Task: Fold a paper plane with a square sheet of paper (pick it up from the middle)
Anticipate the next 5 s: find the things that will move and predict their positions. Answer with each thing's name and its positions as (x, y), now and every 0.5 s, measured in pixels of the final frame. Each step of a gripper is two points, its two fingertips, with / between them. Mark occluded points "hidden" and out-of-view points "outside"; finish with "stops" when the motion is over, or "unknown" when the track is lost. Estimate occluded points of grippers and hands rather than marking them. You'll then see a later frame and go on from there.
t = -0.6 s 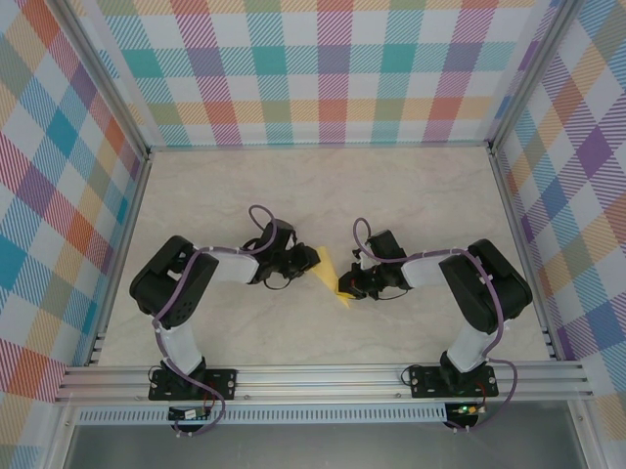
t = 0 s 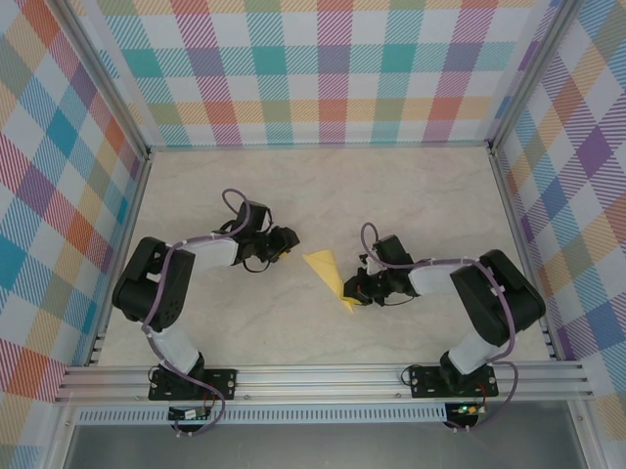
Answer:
yellow paper plane: (329, 274) (329, 274) (329, 275) (328, 277) (326, 279) (326, 279) (332, 270) (339, 259) stops
robot's left gripper: (289, 249)/(297, 243) (308, 268)/(332, 259) (306, 280)/(321, 274) (300, 284)/(313, 280) (302, 283)/(313, 279) (299, 286)/(310, 282) (281, 272)/(294, 266) (253, 278)/(265, 269) (252, 278)/(265, 268) (248, 279)/(262, 270) (197, 271)/(229, 254)
robot's right gripper: (341, 296)/(342, 297) (354, 275)/(363, 279) (343, 276)/(354, 282) (331, 279)/(342, 284) (324, 285)/(334, 287) (327, 290)/(334, 290) (338, 279)/(338, 279) (340, 269)/(341, 269) (338, 272)/(344, 272) (332, 272)/(348, 271) (381, 219)/(411, 223)

